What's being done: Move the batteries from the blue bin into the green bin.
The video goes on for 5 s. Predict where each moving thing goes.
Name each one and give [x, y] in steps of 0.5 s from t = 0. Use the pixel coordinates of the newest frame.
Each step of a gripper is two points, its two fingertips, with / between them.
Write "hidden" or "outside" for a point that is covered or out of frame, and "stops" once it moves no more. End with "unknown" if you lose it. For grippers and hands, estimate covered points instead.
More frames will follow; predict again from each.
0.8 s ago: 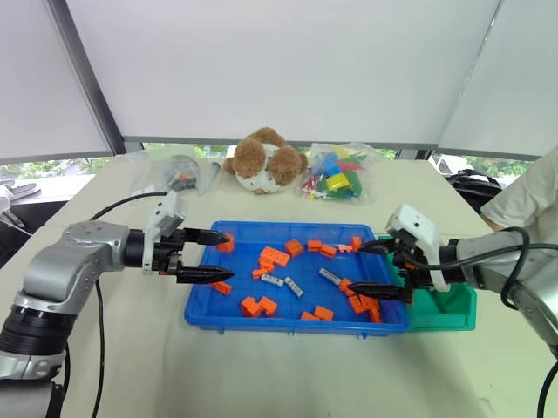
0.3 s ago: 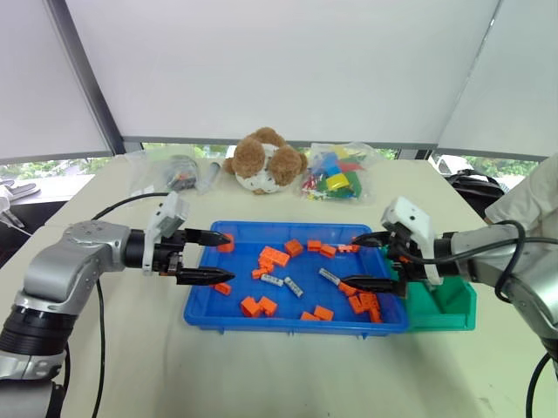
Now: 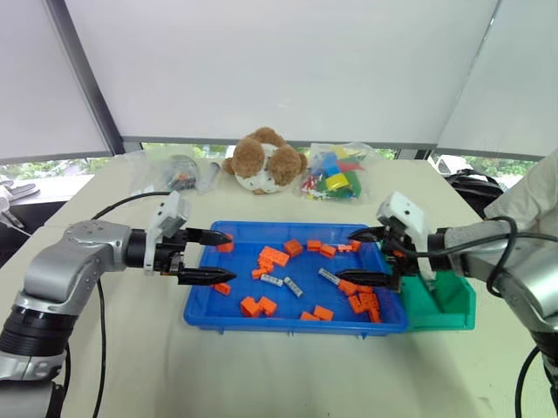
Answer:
gray cylindrical battery: [272, 280] [272, 280] [271, 280] [271, 277] [351, 259] [431, 254] hidden hidden hidden hidden [407, 290]
gray cylindrical battery: [294, 286] [294, 286] [294, 286] [294, 287] [293, 288] [291, 288] [293, 288] [295, 288] [293, 288] [371, 270] [428, 275]
left gripper: [233, 240]/[237, 276] [229, 234]/[235, 269] [229, 233]/[234, 267] [229, 232]/[235, 266] [236, 234]/[242, 268] [244, 236]/[249, 270] [245, 236]/[250, 269] [244, 235]/[250, 269] [245, 234]/[251, 269] [248, 234]/[255, 269] [250, 234]/[256, 269]
right gripper: [346, 237]/[335, 274] [297, 249]/[282, 280] [281, 256]/[272, 284] [271, 264]/[268, 282] [352, 255]/[348, 264] [420, 252]/[413, 263] [352, 262]/[337, 284] [299, 266]/[283, 299] [294, 278]/[287, 292] [373, 264]/[366, 273] [426, 237]/[407, 254]

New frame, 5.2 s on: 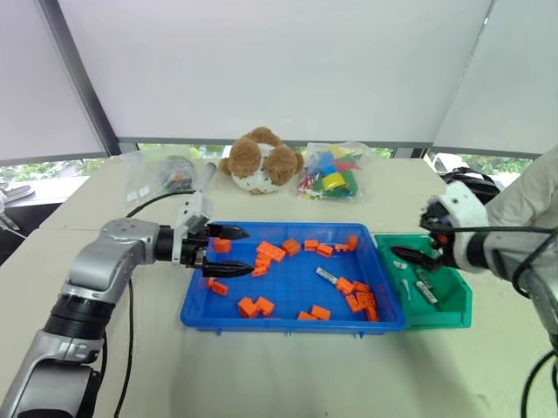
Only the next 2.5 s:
gray cylindrical battery: [327, 276] [330, 276] [329, 275] [355, 225] [424, 265] [414, 293]
right gripper: [420, 222]/[390, 248] [329, 258]/[312, 288] [324, 269]/[313, 280] [353, 219]/[342, 224] [423, 258]/[412, 263] [397, 237]/[376, 267]

